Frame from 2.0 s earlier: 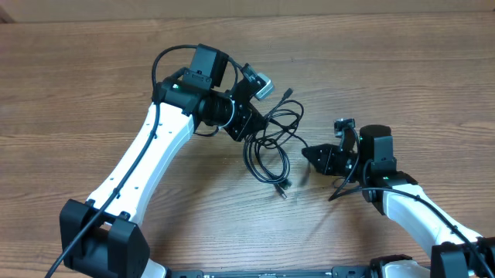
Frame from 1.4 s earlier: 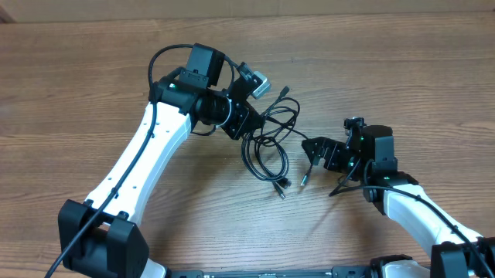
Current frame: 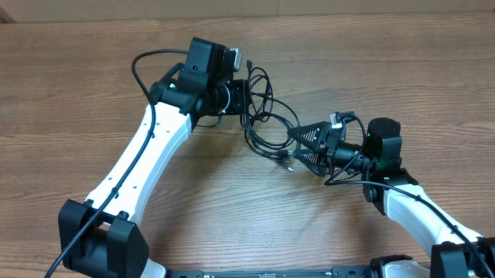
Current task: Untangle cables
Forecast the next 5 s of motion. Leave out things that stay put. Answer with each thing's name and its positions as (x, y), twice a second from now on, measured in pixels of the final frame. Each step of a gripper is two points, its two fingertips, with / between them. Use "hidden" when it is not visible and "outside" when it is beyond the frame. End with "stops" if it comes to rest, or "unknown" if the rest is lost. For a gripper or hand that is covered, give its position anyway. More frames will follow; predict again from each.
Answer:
tangled black cables: (265, 118) (273, 122) (280, 125) (288, 129) (292, 137) (316, 127) (319, 128) (318, 128) (320, 128) (324, 129) (324, 131)
robot's left gripper: (249, 100)/(250, 99) (266, 106)/(266, 105) (273, 109)/(274, 109) (272, 111)/(273, 111) (245, 119)/(281, 122) (243, 118)/(280, 121) (244, 113)/(279, 125) (250, 99)/(284, 114) (263, 101)/(294, 119) (272, 102)/(298, 126) (274, 102)/(300, 127)
robot's right gripper: (290, 134)/(294, 153) (292, 131)/(295, 151) (295, 136)/(296, 142) (296, 138)/(296, 139) (302, 114)/(302, 115) (334, 96)/(334, 96) (336, 95)/(336, 95) (338, 93)/(338, 93) stops

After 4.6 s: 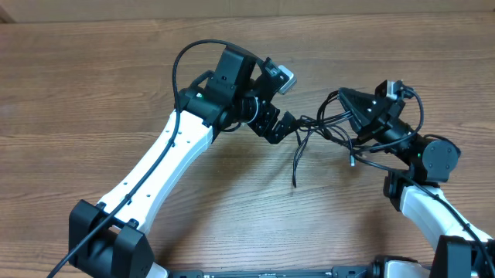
tangled black cables: (325, 129) (324, 131) (323, 133) (323, 133) (323, 134) (323, 135) (321, 137) (307, 131) (296, 128) (290, 130) (287, 134)
robot's left gripper: (272, 102)/(298, 126) (276, 102)/(301, 127) (296, 108)/(306, 141) (306, 100)/(315, 140) (315, 108)/(321, 144) (320, 120)/(323, 141) (325, 124)/(325, 124) (318, 104)/(318, 105) (307, 87)/(307, 87) (302, 98)/(302, 98) (311, 106)/(311, 107)
robot's right gripper: (341, 92)/(341, 92) (339, 93)/(339, 93) (339, 92)/(339, 92) (339, 92)/(339, 92) (338, 94)/(338, 94) (337, 94)/(337, 94) (340, 92)/(340, 92) (341, 89)/(328, 110) (332, 103)/(324, 114) (320, 131)/(319, 120) (298, 150)/(298, 126)

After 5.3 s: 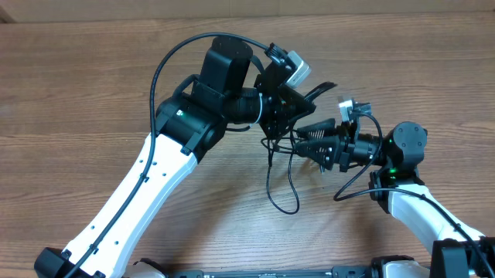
tangled black cables: (292, 139) (295, 137) (300, 134) (291, 130) (269, 128) (270, 132) (285, 139) (301, 147) (315, 148) (329, 147) (341, 146)
robot's left gripper: (313, 106)/(313, 107) (314, 104)/(314, 104) (296, 103)/(296, 103) (273, 94)/(274, 94) (265, 89)/(265, 89) (275, 94)/(275, 94) (295, 105)/(295, 106) (319, 119)/(319, 119) (335, 127)/(335, 127) (344, 143)/(344, 143) (330, 138)/(330, 138)
robot's right gripper: (297, 143)/(298, 133) (295, 139)/(295, 139) (320, 120)/(320, 120) (351, 118)/(351, 118) (348, 118)/(351, 124) (345, 119)/(348, 123) (318, 131)/(322, 127) (307, 136)/(312, 130) (303, 130)/(312, 127) (322, 123)/(343, 137) (358, 123)/(377, 144)

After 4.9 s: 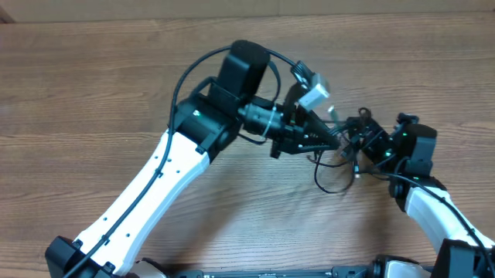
tangled black cables: (342, 148) (339, 137) (336, 132) (304, 138) (265, 146) (267, 148) (289, 147) (290, 147) (292, 147) (298, 144) (296, 144)
robot's left gripper: (337, 144)/(337, 144) (305, 115)/(305, 116) (292, 106)/(292, 106) (271, 106)/(272, 106) (269, 105)/(270, 105) (281, 110)/(281, 110) (296, 112)/(296, 112) (298, 111)/(298, 111) (298, 111)/(298, 111) (295, 108)/(295, 109) (272, 104)/(272, 104)
robot's right gripper: (353, 122)/(372, 143) (363, 122)/(381, 144) (368, 116)/(384, 137) (364, 110)/(377, 127) (349, 119)/(362, 125) (312, 144)/(325, 127) (298, 155)/(309, 136) (300, 157)/(309, 144) (306, 150)/(306, 150) (336, 136)/(336, 136) (352, 139)/(352, 139)

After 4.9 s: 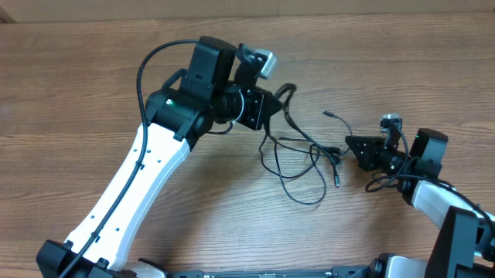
tangled black cables: (299, 144) (293, 143) (302, 149) (315, 159) (317, 162) (291, 151) (228, 129) (184, 112) (217, 120) (236, 124) (236, 124)
robot's left gripper: (277, 105)/(278, 105) (285, 94)/(285, 94) (309, 115)/(309, 115) (328, 132)/(329, 132) (331, 134)/(331, 134) (330, 134)/(330, 134) (255, 76)/(255, 76) (176, 52)/(177, 52) (248, 94)/(273, 108) (252, 89)/(284, 107) (237, 83)/(269, 108)
robot's right gripper: (349, 139)/(349, 139) (341, 141)/(362, 140) (338, 137)/(353, 120) (332, 138)/(345, 115) (326, 136)/(337, 114) (330, 128)/(343, 118) (343, 128)/(365, 125) (346, 128)/(368, 126) (346, 129)/(367, 128) (342, 132)/(361, 130) (338, 139)/(351, 135)

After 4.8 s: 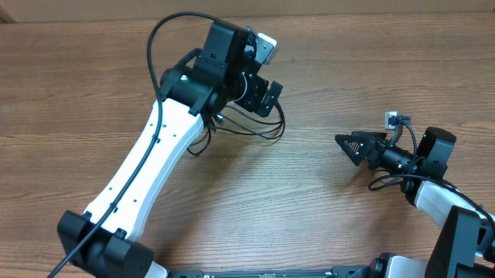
tangled black cables: (236, 124) (236, 124) (236, 124) (236, 124) (236, 124) (236, 123) (230, 118) (227, 118) (220, 114) (212, 110) (208, 106)
robot's left gripper: (243, 74)/(278, 94) (240, 86)/(263, 119) (248, 107)/(265, 137) (255, 117)/(261, 128) (256, 111)/(266, 131) (258, 119)/(264, 131) (257, 126)/(257, 126) (261, 49)/(261, 49) outside outside outside

